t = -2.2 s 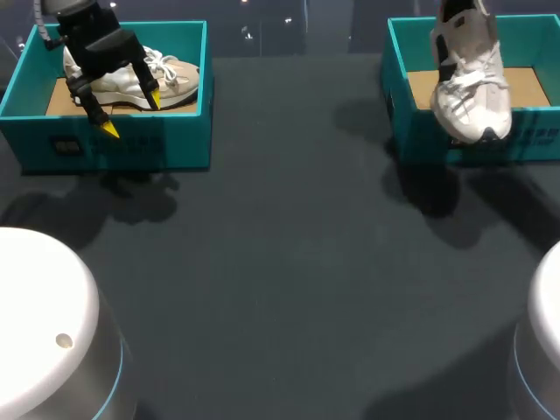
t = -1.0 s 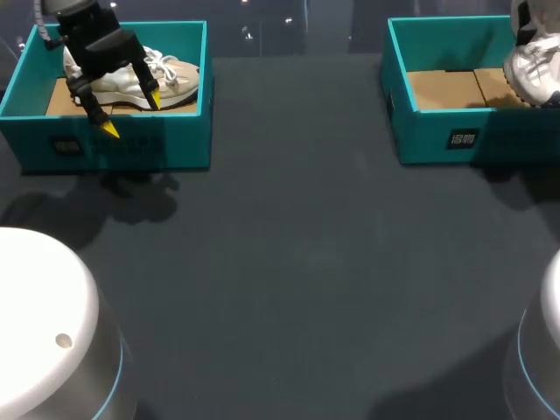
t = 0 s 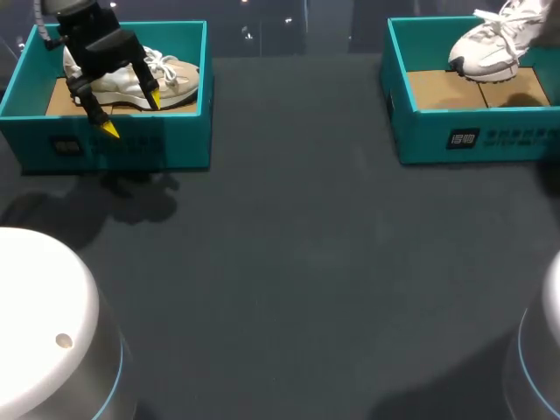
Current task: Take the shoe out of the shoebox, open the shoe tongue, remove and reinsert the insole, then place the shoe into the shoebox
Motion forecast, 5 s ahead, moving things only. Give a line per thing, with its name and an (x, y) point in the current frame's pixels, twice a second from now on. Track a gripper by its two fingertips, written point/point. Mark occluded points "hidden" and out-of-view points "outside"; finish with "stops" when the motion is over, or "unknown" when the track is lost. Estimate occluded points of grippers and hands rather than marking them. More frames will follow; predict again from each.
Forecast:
white sneaker: (514, 33) (511, 35) (505, 48) (502, 62) (499, 77) (494, 94) (487, 104) stops
robot's right gripper: outside outside outside outside outside outside (554, 104)/outside (547, 115)/(556, 115) (544, 119)/(553, 119) (535, 115)/(558, 114) (528, 96)/outside

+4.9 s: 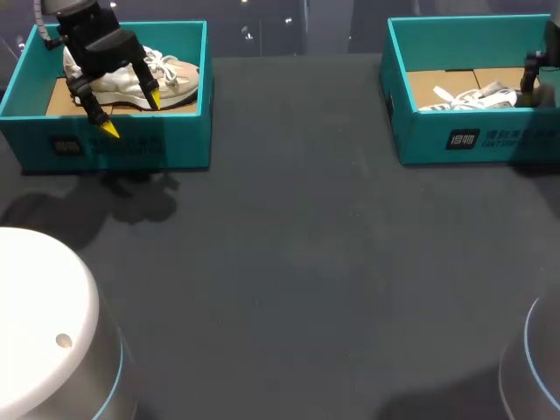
robot's left gripper: (153, 111)/(118, 137) (153, 111)/(118, 137) (153, 111)/(118, 137) (139, 106)/(100, 129) (94, 70)/(49, 84) (74, 51)/(28, 56) (72, 42)/(27, 45) (78, 46)/(36, 47) (85, 54)/(45, 53) (90, 66)/(51, 64) (89, 75)/(54, 74)
robot's right gripper: (528, 102)/outside (533, 77)/outside stops

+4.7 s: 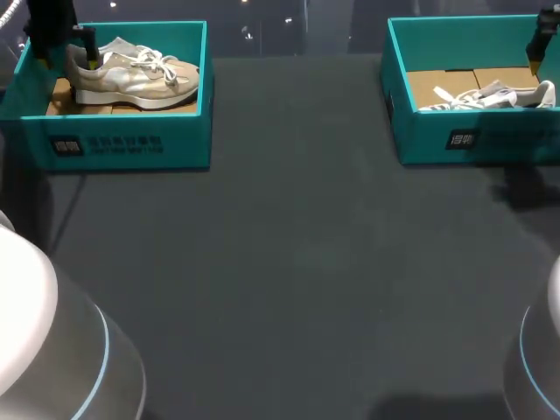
beige sneaker: (130, 76) (130, 76) (129, 72) (126, 62) (115, 28) (112, 3) (142, 3) (188, 33) (243, 97) (280, 156) (306, 208)
robot's left gripper: (90, 70)/(52, 69) (87, 77)/(54, 76) (75, 78)/(66, 77) (67, 71)/(60, 70) (50, 38)/(43, 38) (41, 7)/(33, 7) (64, 3)/(55, 2) (108, 41)/(98, 39) (156, 99)/(146, 98) (193, 154)/(184, 153) (216, 200)/(207, 199)

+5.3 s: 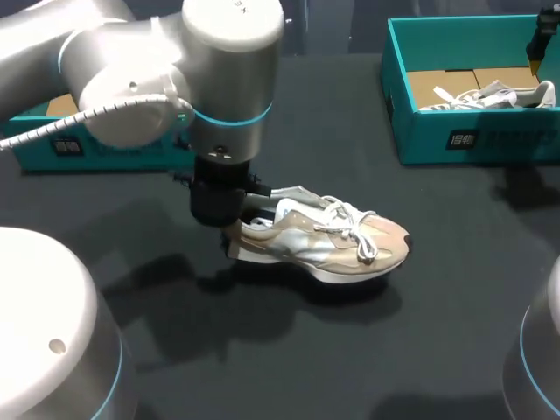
beige sneaker: (316, 236) (321, 258) (331, 271) stops
robot's left gripper: (225, 222)/(216, 220) (233, 241)/(224, 239) (247, 250)/(239, 248) (256, 258)/(240, 254) (273, 260)/(227, 251) (279, 238)/(228, 238) (256, 214)/(206, 230) (245, 203)/(197, 227) (206, 182)/(168, 219) (193, 181)/(172, 224) (185, 195)/(179, 236)

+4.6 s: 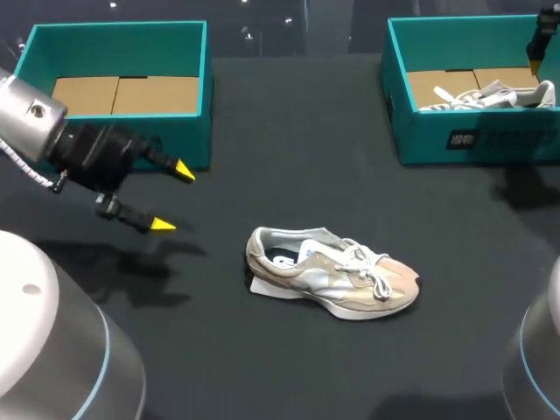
beige sneaker: (332, 275) (332, 275) (332, 275) (332, 275) (332, 275) (332, 275) (332, 275) (332, 274) (332, 273) (333, 268) (332, 260)
robot's left gripper: (191, 185)/(173, 228) (185, 195)/(180, 236) (184, 222)/(177, 262) (193, 228)/(186, 266) (218, 232)/(209, 271) (241, 236)/(229, 274) (260, 240)/(248, 276) (274, 243)/(261, 279) (285, 248)/(273, 283) (291, 250)/(282, 285) (288, 247)/(286, 281)

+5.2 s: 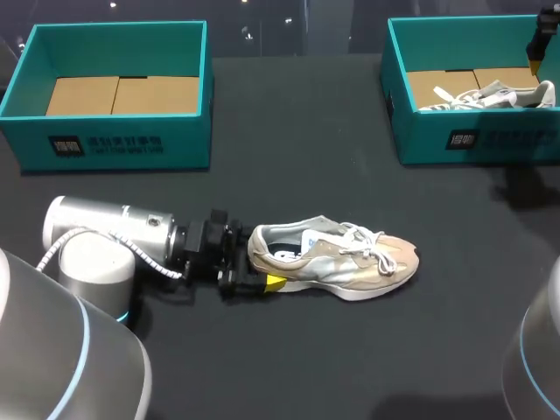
robot's right gripper: (533, 73)/outside (533, 73)/outside (525, 76)/outside (471, 108)/(528, 112) (427, 141)/(485, 145) (383, 164)/(440, 165) (330, 185)/(386, 184) (304, 205)/(359, 202) (290, 222)/(340, 216) (287, 241)/(335, 231) (297, 247)/(342, 234)

